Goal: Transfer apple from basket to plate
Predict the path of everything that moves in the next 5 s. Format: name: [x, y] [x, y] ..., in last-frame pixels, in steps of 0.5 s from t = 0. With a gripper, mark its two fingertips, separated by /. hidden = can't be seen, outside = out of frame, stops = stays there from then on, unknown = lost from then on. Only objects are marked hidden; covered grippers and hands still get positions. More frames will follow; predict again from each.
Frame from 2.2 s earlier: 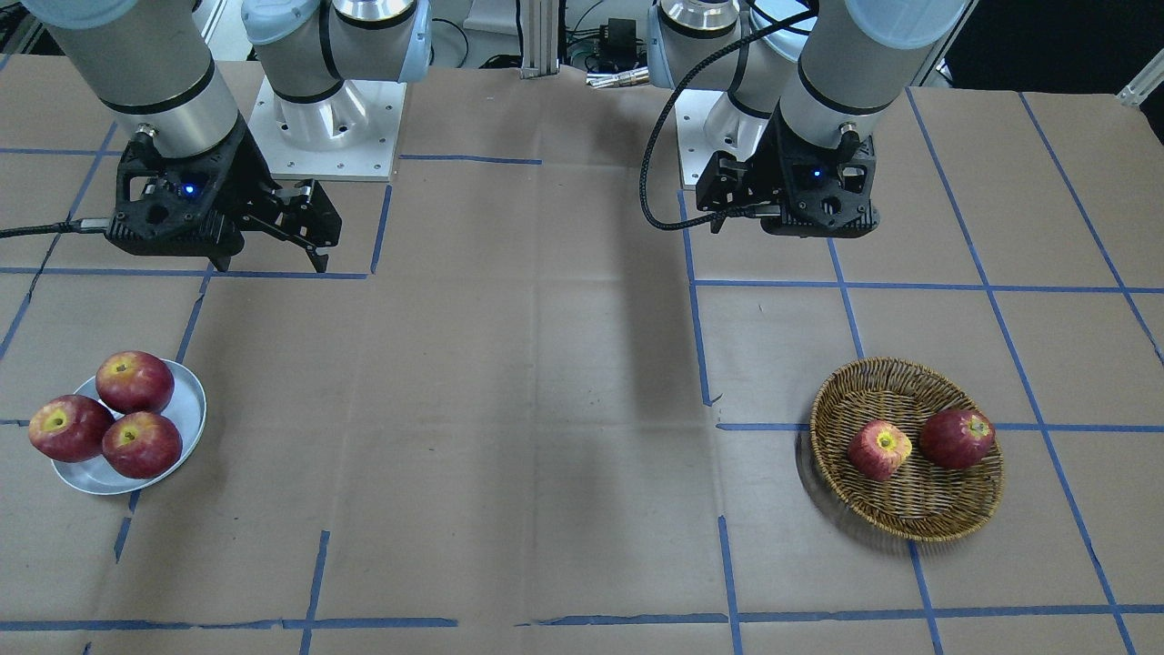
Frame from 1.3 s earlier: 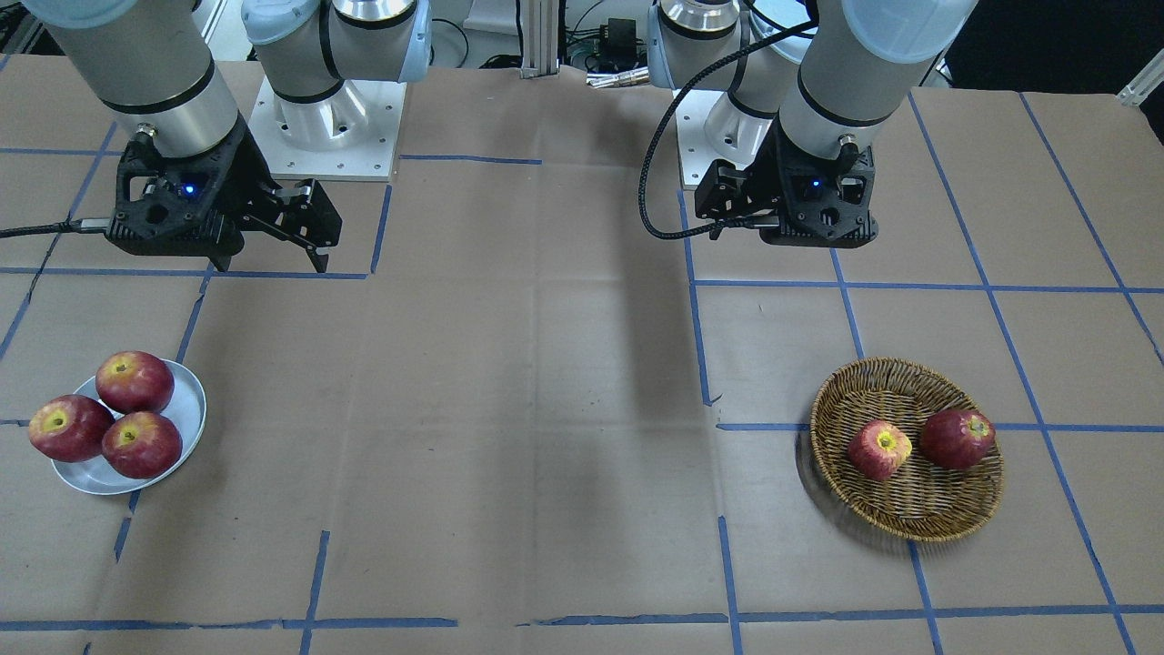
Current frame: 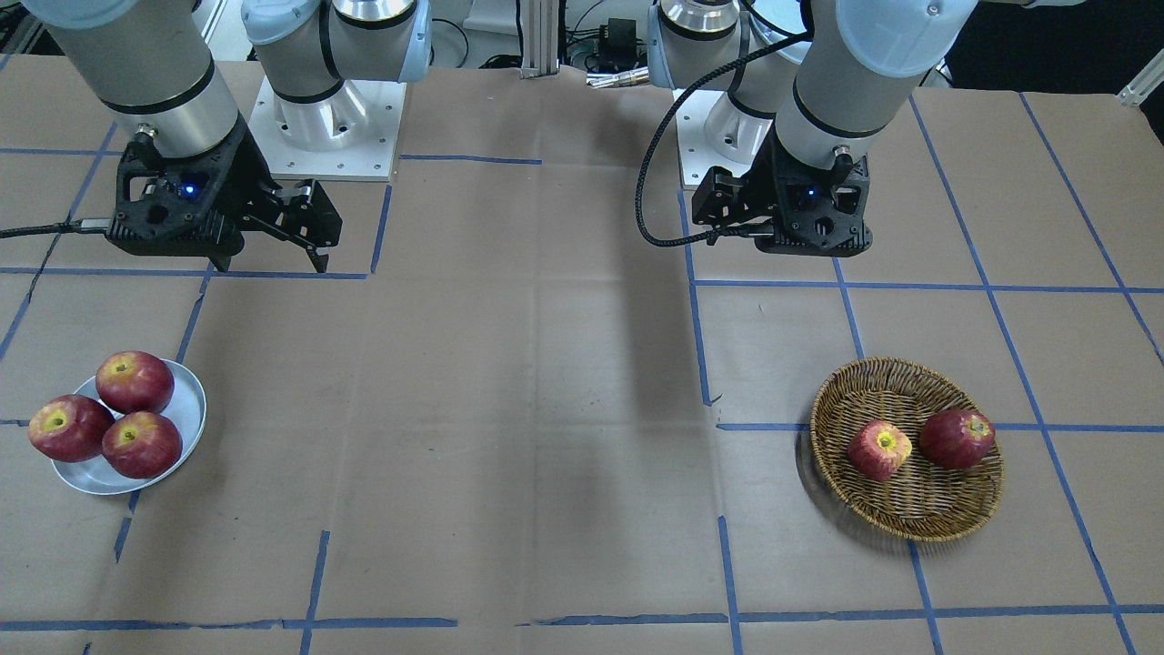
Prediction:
red-yellow apple: [880, 449] [880, 449] [880, 449] [880, 449] [880, 449] [880, 449] [880, 449] [880, 449] [872, 449] [813, 446] [704, 442]
robot's left gripper: [792, 244]/[713, 239] [792, 245]/[714, 239] [792, 243]/[714, 237] [802, 260]/[726, 247] [896, 334]/[823, 314] [938, 419]/[865, 397] [927, 470]/[858, 446] [903, 468]/[839, 445] [886, 462]/[842, 444] [854, 450]/[809, 440] [681, 436]/[636, 433]

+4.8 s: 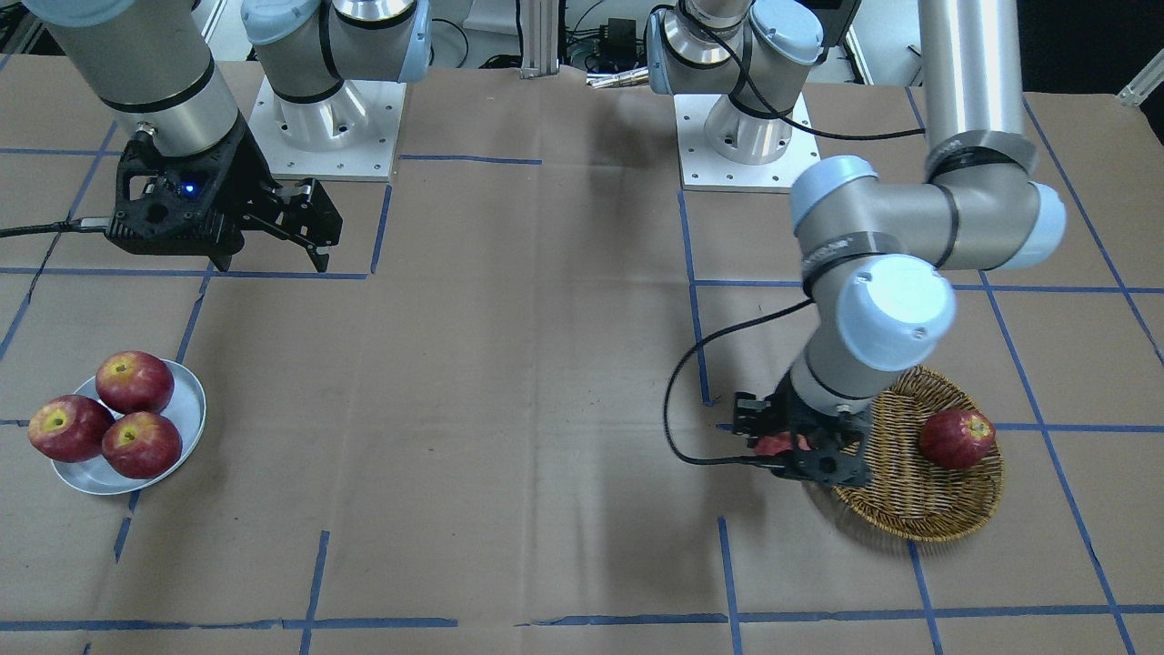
red-yellow apple: [780, 444] [609, 440] [536, 439] [529, 440] [529, 440] [529, 440] [529, 440] [529, 440] [529, 440] [529, 440] [483, 431]
robot's left gripper: [763, 443]/[716, 438] [599, 437]/[555, 435] [555, 438]/[514, 434] [556, 443]/[508, 438] [607, 427]/[536, 421] [759, 347]/[677, 340] [816, 223]/[726, 218] [805, 208]/[720, 202] [801, 215]/[717, 209] stops
robot's right gripper: [321, 265]/[233, 264] [321, 265]/[233, 264] [322, 265]/[234, 264] [320, 267]/[231, 265] [318, 267]/[228, 266] [339, 276]/[250, 275] [437, 326]/[354, 324] [517, 391]/[442, 389] [551, 429]/[481, 428] [556, 438]/[491, 438] [552, 439]/[507, 440]

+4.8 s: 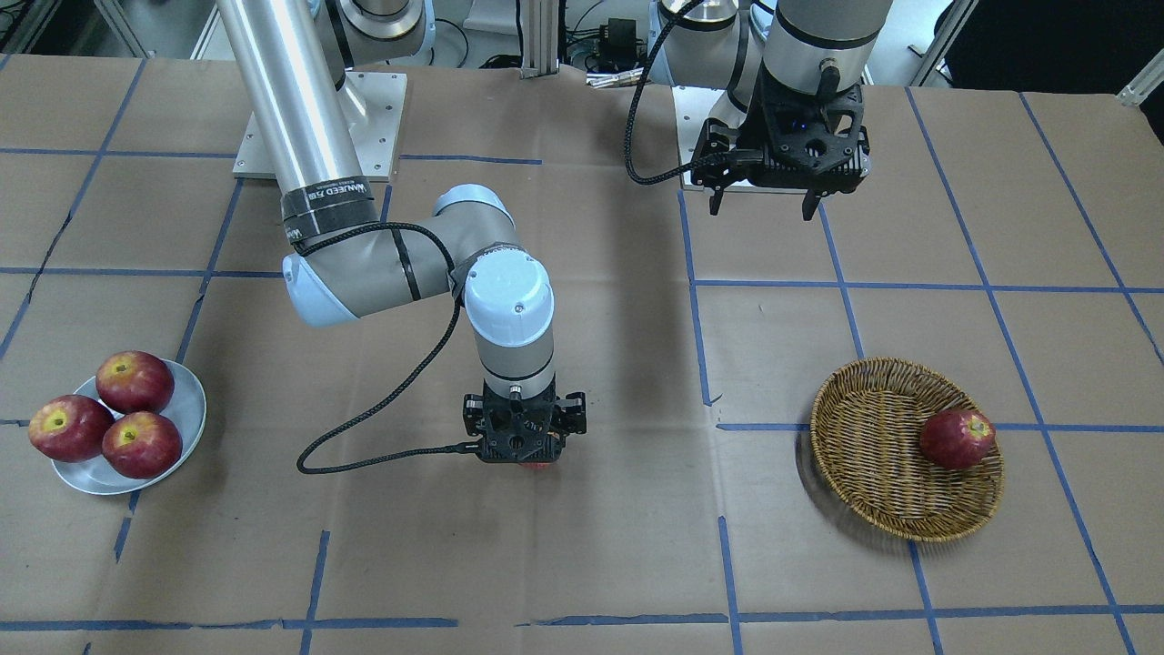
red-yellow apple: [529, 440] [425, 420] [321, 400] [217, 380] [151, 380] [88, 382] [72, 386] [80, 391] [88, 396] stops
robot's left gripper: [801, 216]/[717, 211] [801, 216]/[717, 211] [801, 216]/[717, 211] [800, 216]/[717, 211] [800, 215]/[717, 210] [799, 219]/[716, 214] [797, 227]/[714, 223] [791, 229]/[708, 223] [792, 234]/[708, 227] [789, 241]/[706, 234] [788, 244]/[706, 237]
robot's right gripper: [558, 438]/[498, 439] [546, 437]/[506, 438] [438, 409]/[392, 406] [252, 378]/[203, 379] [123, 363]/[73, 369] [103, 377]/[54, 385] [110, 391]/[62, 399] [118, 389]/[49, 401] [114, 371]/[27, 383] [184, 301]/[95, 308] [291, 257]/[202, 258]

